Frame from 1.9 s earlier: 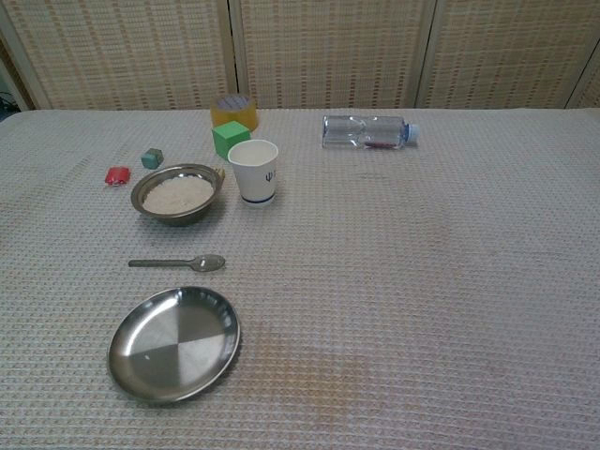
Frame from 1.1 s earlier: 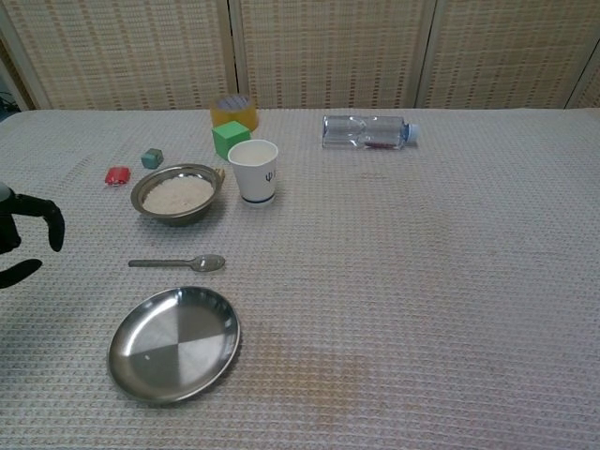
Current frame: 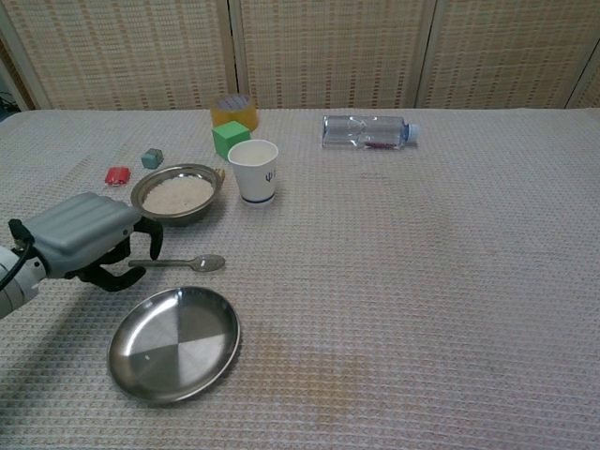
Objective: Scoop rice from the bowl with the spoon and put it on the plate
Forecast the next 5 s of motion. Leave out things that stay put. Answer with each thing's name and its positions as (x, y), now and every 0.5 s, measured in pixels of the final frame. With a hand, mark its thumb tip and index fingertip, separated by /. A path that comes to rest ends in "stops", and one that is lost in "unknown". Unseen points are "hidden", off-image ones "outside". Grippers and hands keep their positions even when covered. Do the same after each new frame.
clear plastic spoon: (181, 263) (181, 263) (181, 263) (178, 266) (170, 265) (143, 253) (101, 199) (103, 163) (131, 160) (143, 170) (148, 180)
grey robot hand with black fingers: (144, 270)/(154, 258) (152, 267)/(161, 255) (156, 268)/(163, 256) (156, 267)/(163, 258) (148, 265)/(153, 256) (120, 252)/(125, 244) (74, 198)/(79, 189) (71, 159)/(78, 150) (100, 153)/(109, 143) (117, 164)/(128, 154) (125, 173)/(134, 164)

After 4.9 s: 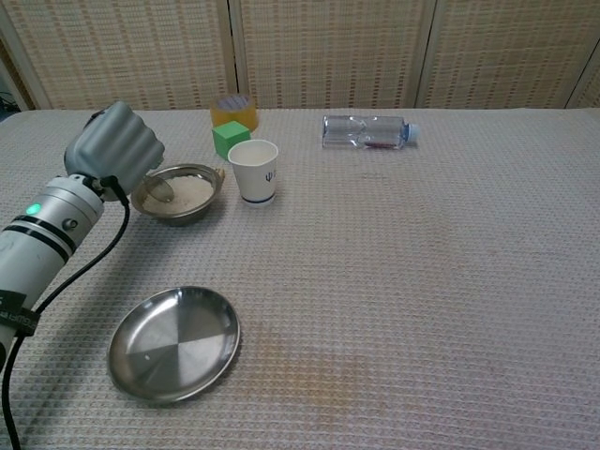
clear plastic spoon: (147, 179) (151, 186) (151, 190) (148, 193) (145, 194) (145, 193) (149, 177) (156, 146) (189, 126) (208, 133) (225, 139)
grey robot hand with black fingers: (125, 172)/(134, 163) (127, 179)/(137, 170) (125, 184)/(135, 175) (120, 187)/(130, 179) (115, 189)/(125, 181) (117, 189)/(123, 181) (117, 173)/(123, 165) (124, 145)/(127, 138) (163, 126)/(168, 119) (182, 128)/(187, 121) (200, 130)/(207, 122)

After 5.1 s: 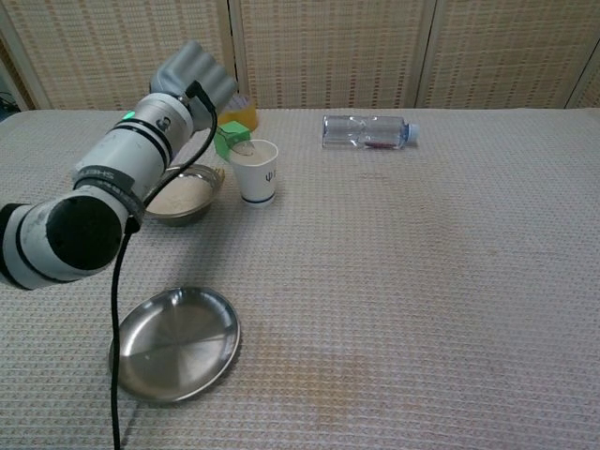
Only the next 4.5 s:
clear plastic spoon: (227, 139) (241, 142) (243, 141) (213, 132) (175, 145) (148, 232) (175, 293) (184, 313) (185, 320) (185, 320)
grey robot hand with black fingers: (204, 129)/(211, 121) (221, 135)/(229, 125) (222, 134)/(231, 124) (189, 126)/(195, 118) (148, 143)/(152, 135) (121, 230)/(127, 222) (147, 286)/(154, 278) (152, 288)/(179, 258) (98, 275)/(142, 210) (21, 262)/(67, 172)

